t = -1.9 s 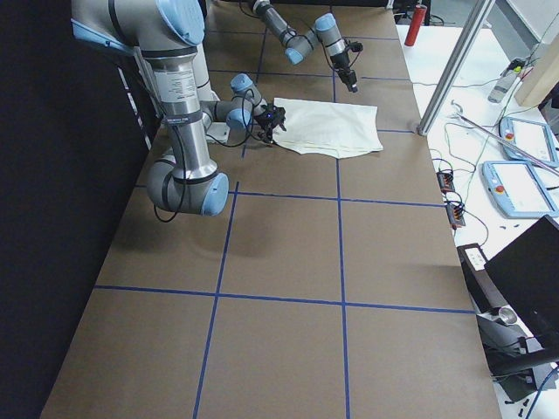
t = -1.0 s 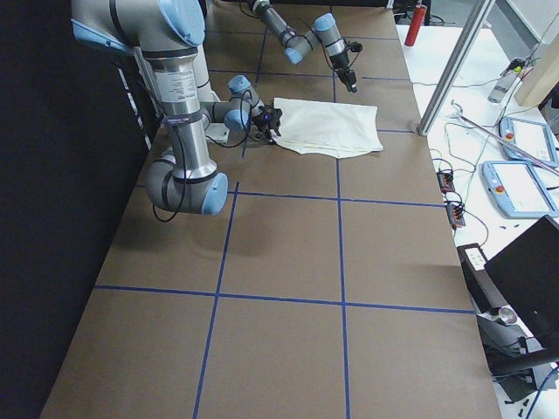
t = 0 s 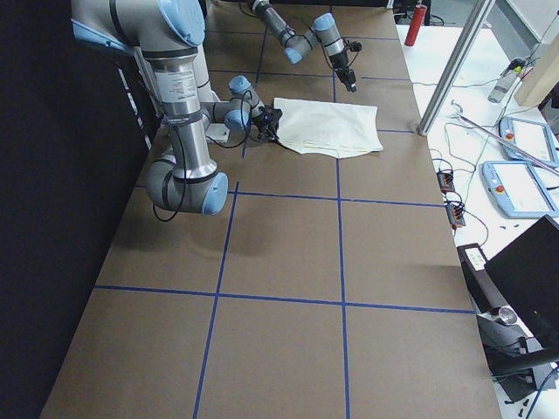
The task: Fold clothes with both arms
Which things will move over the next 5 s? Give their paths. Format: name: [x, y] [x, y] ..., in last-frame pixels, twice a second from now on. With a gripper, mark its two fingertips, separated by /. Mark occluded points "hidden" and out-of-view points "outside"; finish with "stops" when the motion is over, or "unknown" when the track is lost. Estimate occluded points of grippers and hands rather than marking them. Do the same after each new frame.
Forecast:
robot's left gripper: [349, 89]/[353, 90] [315, 82]/[319, 81] [283, 90]/[288, 91] [275, 98]/[278, 100] [274, 101]/[278, 103] [275, 100]/[275, 100] [268, 85]/[268, 85] [290, 83]/[290, 83] [322, 85]/[322, 85] [339, 91]/[339, 91] [347, 95]/[347, 95]
robot's right gripper: [278, 139]/[277, 139] [277, 132]/[276, 133] [276, 134]/[275, 135] [276, 134]/[275, 134] [276, 134]/[275, 135] [276, 134]/[275, 134] [269, 127]/[269, 128] [289, 119]/[288, 120] [318, 129]/[317, 130] [334, 138]/[333, 139] [337, 145]/[337, 145]

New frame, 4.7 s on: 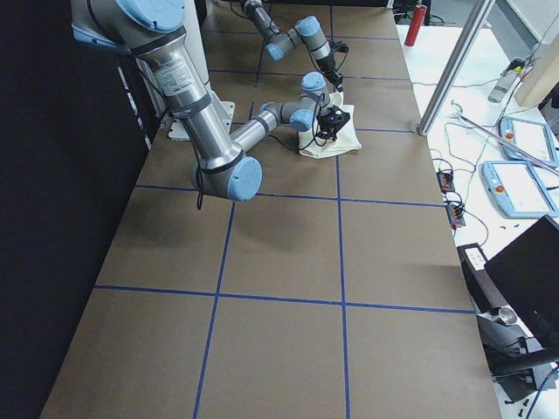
robot's left gripper: [343, 93]/[343, 93] [348, 93]/[349, 94] [345, 90]/[348, 92] [344, 94]/[344, 94] [341, 106]/[341, 106] [345, 107]/[345, 107] [354, 102]/[354, 102] [366, 90]/[367, 90] [364, 67]/[364, 67] [362, 22]/[362, 22] outside
robot's right gripper: [336, 141]/[336, 142] [338, 145]/[337, 146] [341, 134]/[336, 142] [339, 117]/[329, 133] [330, 137]/[326, 144] [339, 147]/[339, 147] [351, 151]/[351, 151] [368, 156]/[368, 156] [374, 183]/[374, 183] [382, 233]/[382, 233] [346, 259]/[346, 260]

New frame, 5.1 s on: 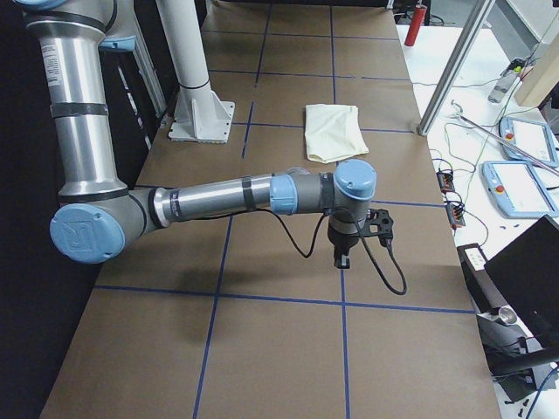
robot's right gripper: [338, 260]/[338, 263] [321, 252]/[322, 278] [319, 251]/[320, 280] [318, 252]/[319, 281] [320, 251]/[321, 280] [325, 251]/[327, 280] [331, 255]/[335, 284] [330, 256]/[334, 285] [329, 256]/[333, 285] stops

